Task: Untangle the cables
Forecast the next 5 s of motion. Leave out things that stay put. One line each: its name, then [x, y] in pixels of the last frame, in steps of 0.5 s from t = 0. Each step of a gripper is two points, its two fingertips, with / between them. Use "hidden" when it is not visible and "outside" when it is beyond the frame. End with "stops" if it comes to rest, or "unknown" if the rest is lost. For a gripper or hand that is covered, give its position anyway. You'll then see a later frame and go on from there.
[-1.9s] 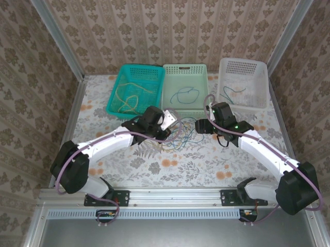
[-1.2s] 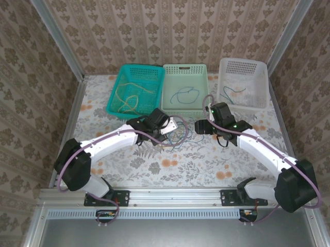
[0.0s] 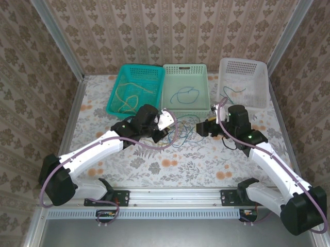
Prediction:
green cable: [186, 128] [186, 129] [204, 115] [230, 94] [237, 86] stops
robot's left gripper: [168, 127]/[168, 127] [170, 130]/[170, 130] [157, 114]/[170, 129] [151, 113]/[166, 127] [150, 113]/[165, 127] [151, 115]/[166, 128] [148, 115]/[164, 125] [147, 118]/[163, 127] [146, 119]/[163, 128] [146, 120]/[162, 129] [145, 121]/[161, 130]
robot's right gripper: [196, 125]/[206, 121] [196, 126]/[197, 125] [207, 118]/[208, 117] [249, 91]/[250, 91] [246, 79]/[250, 82] [239, 80]/[255, 86] [209, 93]/[224, 93] [194, 127]/[207, 124] [195, 134]/[206, 131] [198, 139]/[210, 137] [201, 141]/[206, 141]

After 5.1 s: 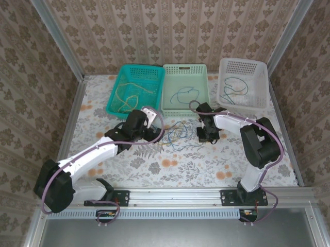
blue cable: [188, 137] [189, 134] [196, 118] [199, 90] [201, 70] [201, 59] [200, 60] [191, 75] [182, 90] stops
yellow cable: [166, 138] [166, 138] [170, 136] [173, 135] stops
robot's left gripper: [144, 121]/[161, 130] [144, 120]/[160, 129] [139, 119]/[156, 127] [137, 119]/[155, 127] [151, 120]/[165, 129] [164, 117]/[176, 127] [158, 117]/[172, 126] [152, 119]/[167, 128] [150, 120]/[164, 129] stops
robot's right gripper: [202, 142]/[205, 142] [206, 130]/[207, 130] [212, 95]/[213, 95] [210, 63]/[211, 63] [214, 48]/[214, 48] [215, 36]/[215, 36] [206, 50]/[206, 50] [202, 54]/[202, 55] [185, 81]/[185, 82] [186, 92]/[194, 99] [187, 75]/[199, 82]

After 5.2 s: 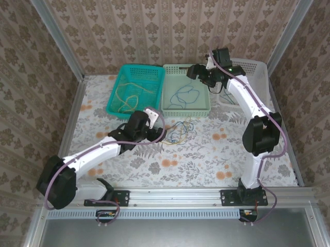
blue cable: [180, 133] [180, 133] [180, 133] [180, 133] [180, 133] [181, 134] [180, 130] [180, 122] [178, 108] [178, 100] [178, 98]
yellow cable: [174, 134] [174, 134] [174, 134] [174, 134] [174, 134] [174, 134] [173, 134] [168, 137] [163, 140] stops
robot's left gripper: [151, 123]/[164, 130] [158, 126]/[168, 132] [177, 127]/[185, 130] [182, 128]/[188, 130] [184, 128]/[187, 129] [184, 128]/[184, 128] [184, 120]/[184, 120] [177, 115]/[177, 115] [170, 80]/[170, 80] [173, 73]/[173, 73] [170, 54]/[170, 54]
robot's right gripper: [188, 75]/[200, 81] [191, 117]/[202, 118] [194, 130]/[201, 132] [197, 129]/[204, 131] [199, 128]/[206, 130] [200, 126]/[207, 129] [194, 130]/[201, 132] [188, 133]/[195, 135] [192, 133]/[199, 135] stops

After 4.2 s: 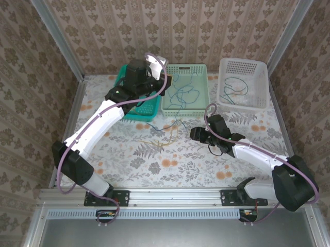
blue cable: [178, 102] [178, 99] [179, 97] [179, 95] [179, 95] [179, 95] [179, 95] [178, 96] [178, 97] [178, 98] [179, 100]
robot's left gripper: [171, 78]/[171, 78] [173, 65]/[173, 65] [170, 52]/[170, 52] [175, 72]/[176, 72] [174, 69]/[174, 69] [174, 71]/[174, 71] [174, 72]/[174, 72] [173, 72]/[173, 72] [168, 72]/[168, 72] [167, 76]/[167, 76] [164, 78]/[164, 78]
robot's right gripper: [192, 133]/[199, 135] [191, 134]/[199, 136] [191, 133]/[198, 135] [185, 126]/[193, 127] [180, 123]/[187, 124] [179, 124]/[186, 125] [178, 121]/[183, 122] [179, 120]/[179, 120] [183, 124]/[186, 124] [186, 126]/[188, 126] [189, 127]/[189, 127]

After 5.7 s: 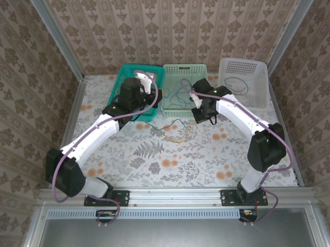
blue cable: [179, 101] [179, 105] [177, 120] [176, 129] [176, 130] [177, 130] [177, 130] [178, 129] [183, 122] [191, 114] [199, 110]
yellow cable: [178, 133] [178, 126] [173, 126] [175, 126] [175, 126] [175, 126] [175, 125] [176, 125] [175, 122] [158, 113] [142, 102]
robot's left gripper: [162, 92]/[162, 92] [159, 98]/[162, 98] [152, 105]/[166, 109] [125, 108]/[145, 111] [165, 127]/[174, 131] [177, 128]/[186, 133] [172, 123]/[183, 128] [177, 115]/[185, 118] [178, 115]/[179, 115] [164, 108]/[164, 108] [120, 97]/[121, 97]
robot's right gripper: [199, 119]/[199, 119] [192, 108]/[193, 108] [186, 110]/[186, 110] [186, 110]/[186, 110] [183, 106]/[184, 106] [183, 105]/[183, 105] [182, 103]/[182, 103] [183, 104]/[183, 104] [193, 102]/[193, 102] [199, 102]/[199, 102] [209, 85]/[209, 85]

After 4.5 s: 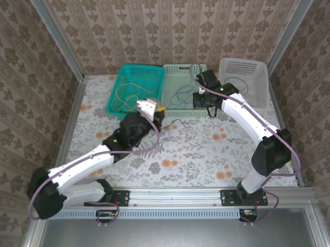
blue cable: [191, 114] [199, 110] [206, 107] [213, 103] [208, 96] [203, 89] [199, 80] [196, 68] [192, 63] [188, 70] [183, 82]
yellow cable: [158, 113] [142, 102] [126, 90] [110, 78] [119, 85] [127, 91] [132, 95] stops
robot's left gripper: [163, 108]/[163, 108] [120, 97]/[120, 97] [98, 81]/[98, 81] [110, 68]/[110, 68] [123, 67]/[124, 66] [131, 70]/[133, 69] [128, 81]/[141, 78] [130, 72]/[148, 72] [138, 76]/[156, 78] [136, 83]/[154, 85] [131, 87]/[149, 90]
robot's right gripper: [199, 102]/[199, 101] [209, 85]/[209, 85] [217, 76]/[218, 77] [216, 72]/[216, 72] [210, 70]/[210, 70] [199, 66]/[199, 66] [196, 54]/[196, 54] [197, 46]/[197, 46] [196, 36]/[197, 36] [192, 42]/[192, 42] [185, 75]/[187, 76]

